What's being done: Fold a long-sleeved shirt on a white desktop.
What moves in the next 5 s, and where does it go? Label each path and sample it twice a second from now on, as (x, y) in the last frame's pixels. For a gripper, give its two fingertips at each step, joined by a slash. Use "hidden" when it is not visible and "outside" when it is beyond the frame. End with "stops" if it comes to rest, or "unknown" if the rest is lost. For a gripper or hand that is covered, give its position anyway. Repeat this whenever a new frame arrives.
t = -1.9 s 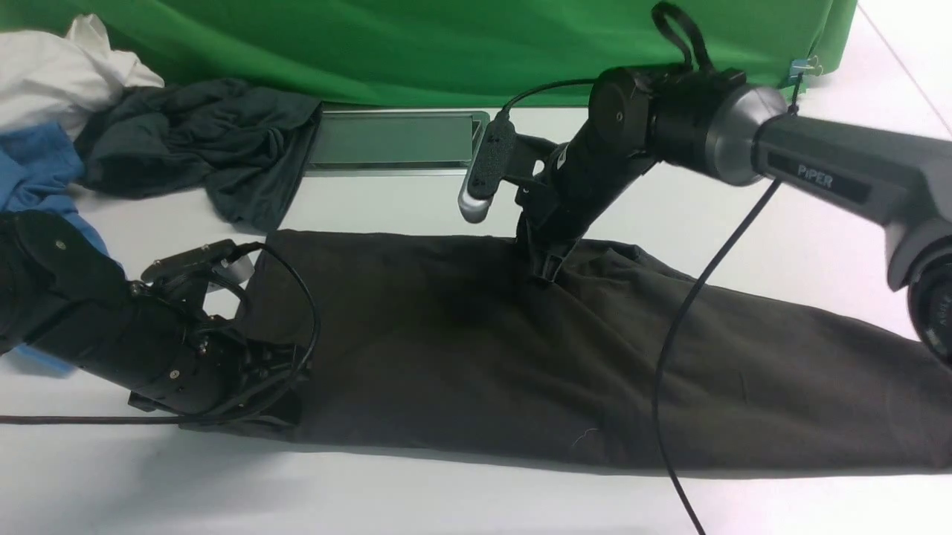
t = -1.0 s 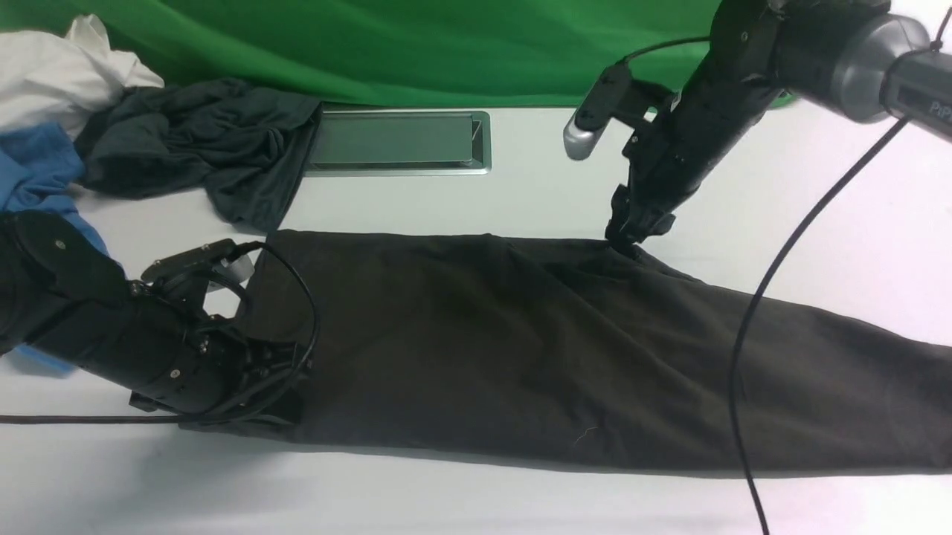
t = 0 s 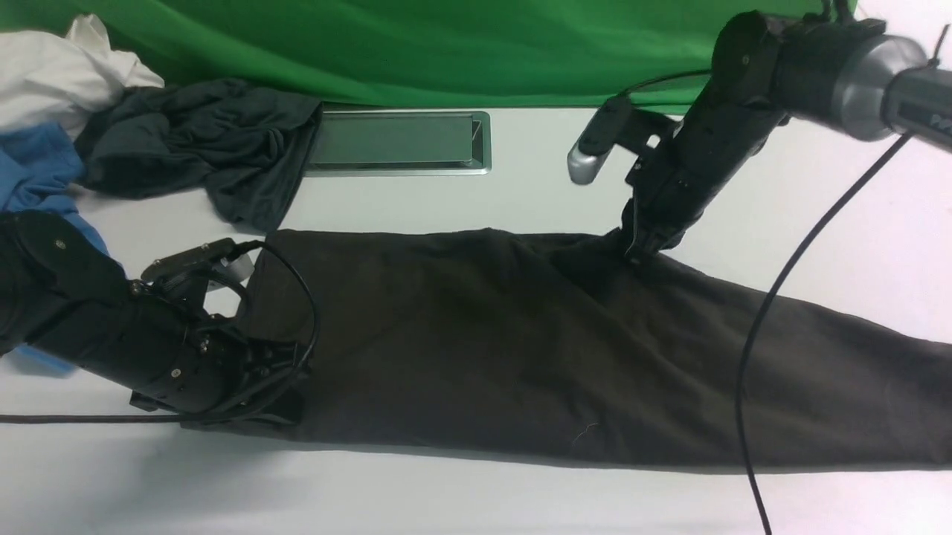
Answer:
dark grey long-sleeved shirt: (589, 354) (590, 345) (592, 336) (592, 334) (592, 334) (550, 344) (523, 356) (624, 364) (724, 371) (744, 373) (744, 373)
robot's left gripper: (292, 414)/(294, 414) (291, 413)/(293, 412) (274, 367)/(305, 354) (223, 389)/(298, 351) (236, 398)/(302, 362) (227, 383)/(235, 378) (93, 354)/(101, 347) (325, 82)/(333, 78) (929, 347)/(946, 353) (872, 325)/outside (606, 300)/(654, 319)
robot's right gripper: (624, 254)/(626, 250) (647, 252)/(651, 249) (676, 156)/(708, 132) (713, 37)/(756, 13) (703, 38)/(747, 16) (713, 209)/(750, 196) (808, 190)/(811, 189) (887, 57)/(890, 56) (932, 42)/(938, 40) (899, 31)/(909, 27) (832, 180)/(863, 161)

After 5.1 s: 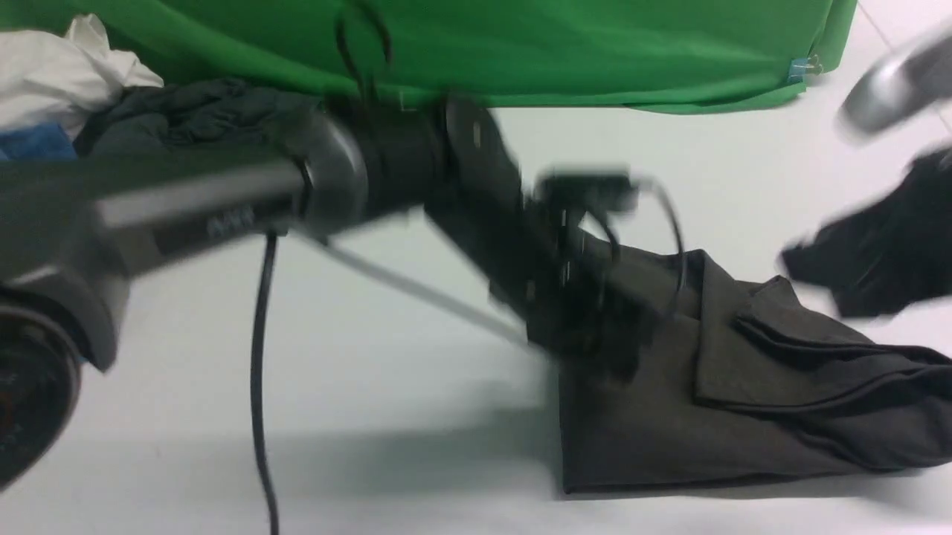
dark grey long-sleeved shirt: (744, 373) (744, 367) (745, 365) (747, 364) (748, 366) (749, 367) (750, 367) (741, 366) (572, 337) (530, 328) (530, 328)
robot's left gripper: (614, 369)/(634, 376) (595, 434)/(597, 434) (594, 434)/(596, 434) (594, 430)/(596, 430) (594, 433)/(595, 434) (601, 420)/(602, 421) (584, 405)/(586, 406) (481, 299)/(483, 299) (342, 181)/(344, 181) (331, 194)/(333, 194) (308, 198)/(310, 199)
robot's right gripper: (782, 266)/(820, 245) (745, 419)/(766, 382) (745, 387)/(750, 381) (825, 356)/(831, 353) (871, 318)/(919, 307) (830, 252)/(855, 245) (815, 395)/(824, 393) (700, 352)/(722, 344) (488, 329)/(507, 317) (470, 166)/(491, 158) outside

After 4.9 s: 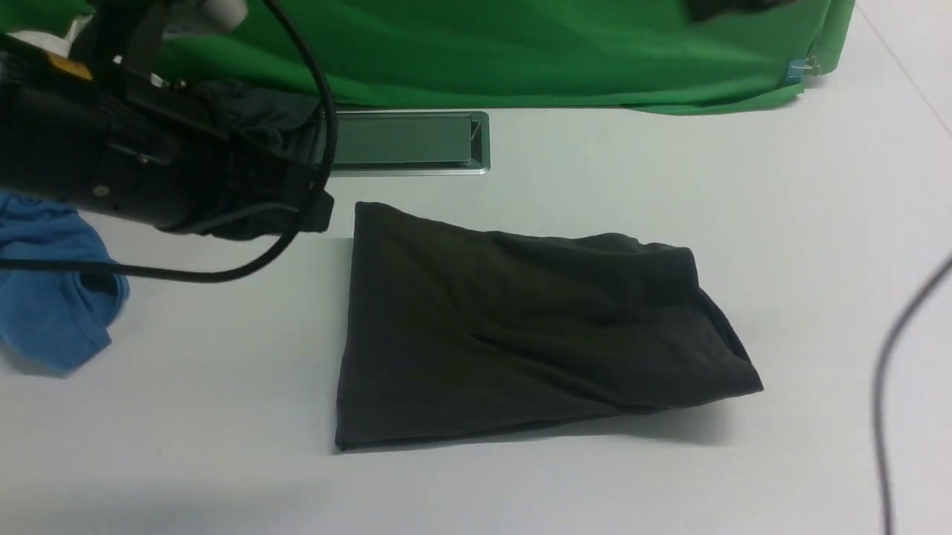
robot's left gripper: (317, 212)/(319, 212) (166, 280)/(169, 281) outside (7, 482)/(10, 484) outside (82, 462)/(86, 462) (76, 458)/(82, 459) stops
robot's right gripper: (694, 5)/(707, 3) outside outside outside outside outside outside outside outside outside outside

